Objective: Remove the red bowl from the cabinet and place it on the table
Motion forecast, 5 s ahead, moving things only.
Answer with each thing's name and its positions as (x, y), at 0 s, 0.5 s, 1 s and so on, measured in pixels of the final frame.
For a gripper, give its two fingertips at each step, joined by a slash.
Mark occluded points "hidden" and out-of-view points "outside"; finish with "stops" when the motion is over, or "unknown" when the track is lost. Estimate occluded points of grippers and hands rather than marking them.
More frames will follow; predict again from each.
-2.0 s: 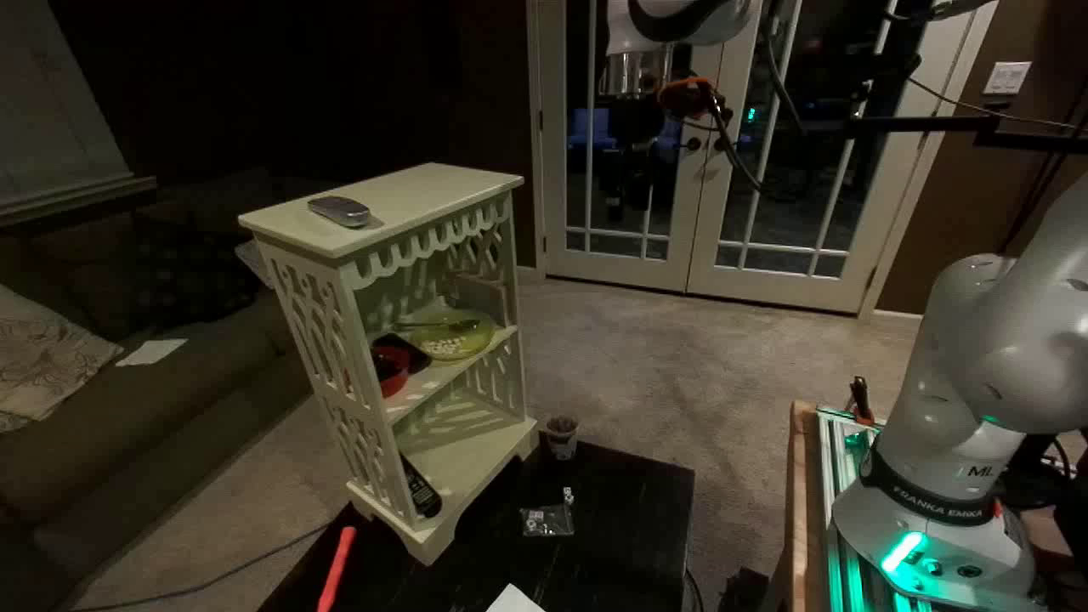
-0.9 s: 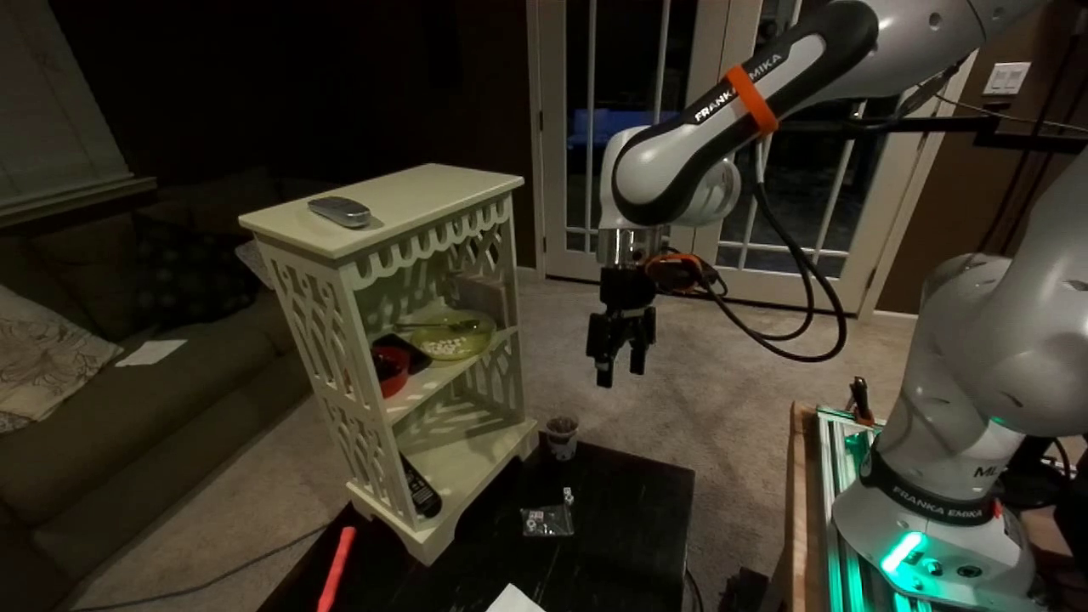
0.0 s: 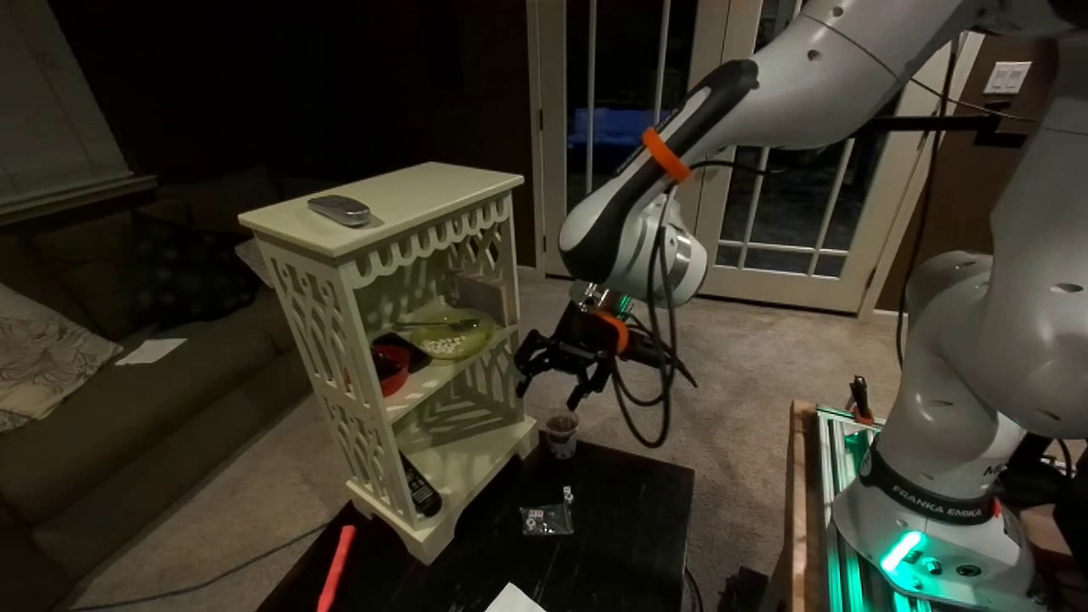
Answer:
gripper: (569, 407)/(523, 395) (543, 409)/(497, 390) (485, 369)/(446, 336) (473, 371)/(439, 338) (480, 375)/(446, 346) (482, 372)/(447, 345) (466, 389)/(431, 358) (438, 387)/(404, 355) (422, 384)/(393, 357) (410, 385)/(392, 367) (402, 386)/(392, 376)

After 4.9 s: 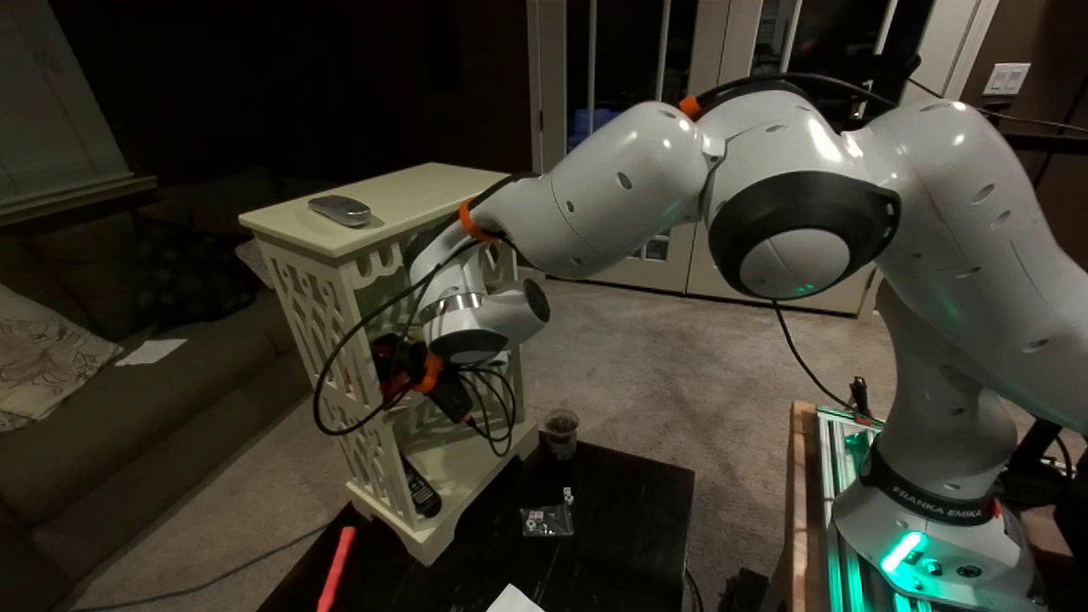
red bowl: (383, 371) (378, 362) (383, 355) (400, 343) (428, 343) (474, 394) (488, 417) (499, 442) (530, 494) (562, 559) (577, 587)
gripper: (405, 388)/(392, 376) (398, 379)/(396, 377) (404, 370)/(403, 369) (423, 350)/(423, 350) (452, 351)/(452, 351) (507, 403)/(506, 402) (520, 425)/(519, 425) (530, 446)/(529, 445) (565, 498)/(564, 497) (609, 570)/(608, 570) (610, 578)/(609, 578)

